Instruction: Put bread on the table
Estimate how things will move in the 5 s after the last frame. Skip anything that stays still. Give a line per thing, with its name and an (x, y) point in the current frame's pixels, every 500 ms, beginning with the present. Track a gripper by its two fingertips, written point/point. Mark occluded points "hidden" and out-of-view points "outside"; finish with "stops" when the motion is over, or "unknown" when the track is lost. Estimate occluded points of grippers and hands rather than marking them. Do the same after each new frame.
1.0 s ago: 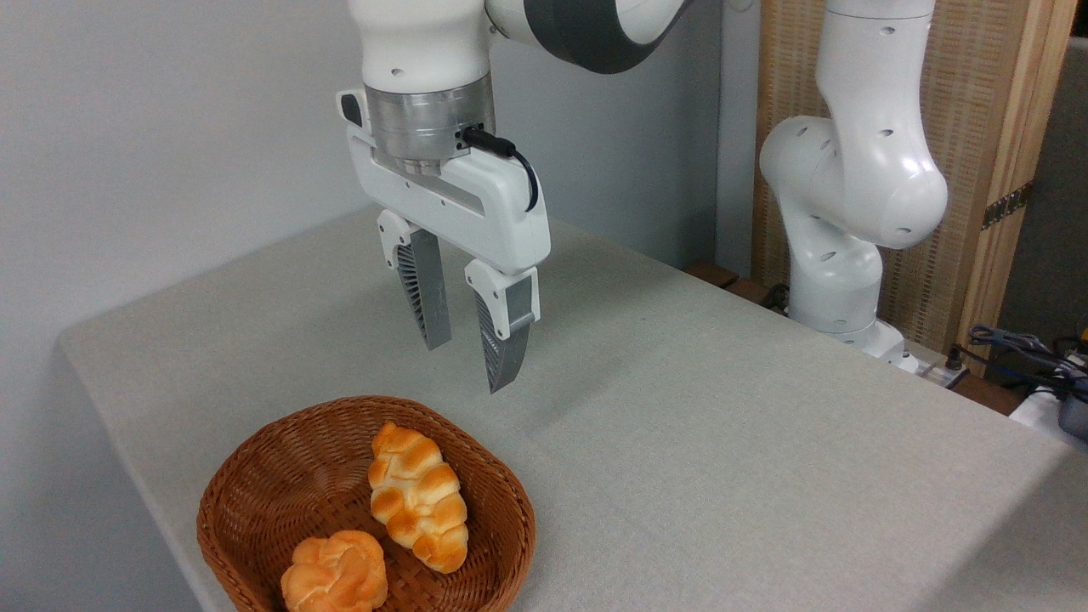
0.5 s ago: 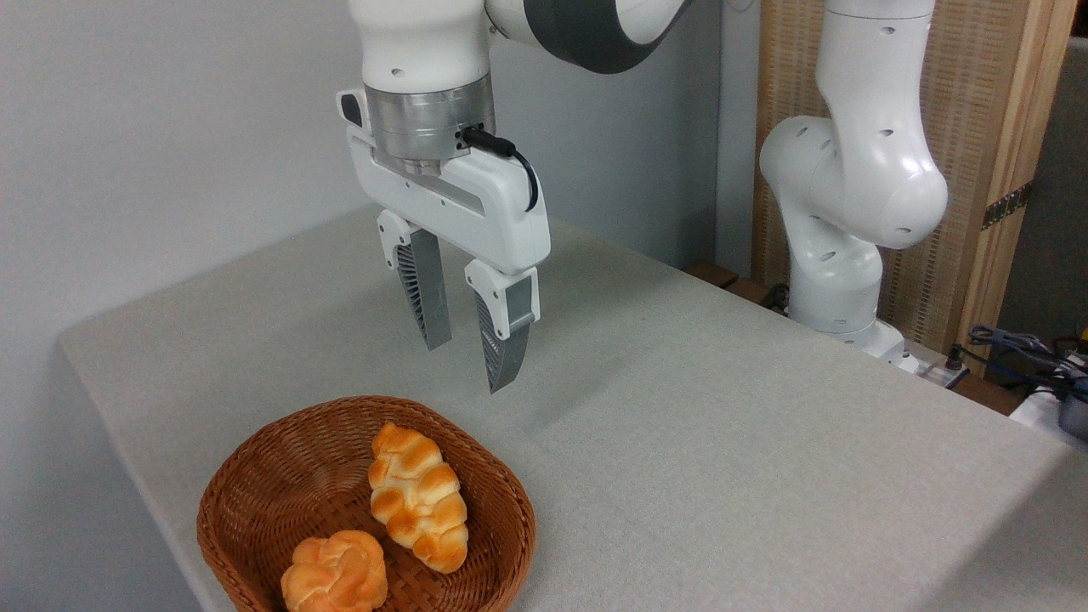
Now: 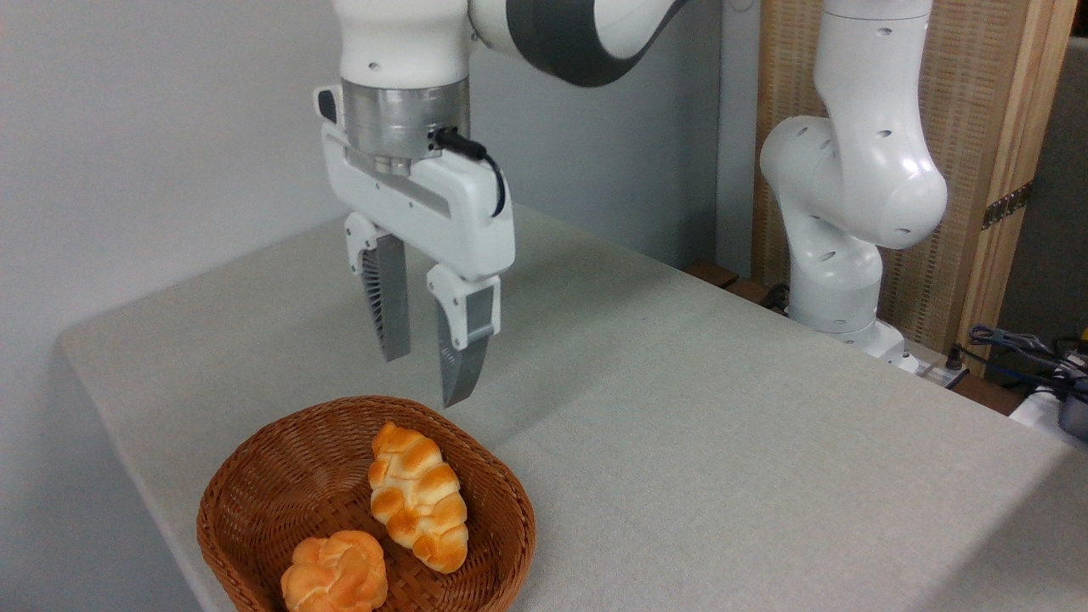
round knotted bread roll: (335, 575) (335, 575) (333, 575) (327, 567) (324, 561) (319, 533) (401, 410) (468, 392) (526, 405) (546, 414) (557, 421)
robot gripper: (398, 355)/(456, 403) (342, 468)/(398, 520) (309, 549)/(371, 605) (308, 550)/(374, 610) (306, 543)/(363, 601) (313, 520)/(348, 555) (396, 401)/(425, 430) (463, 383)/(492, 409) (521, 397)/(551, 420) (504, 382)/(542, 411) (469, 359)/(517, 397)

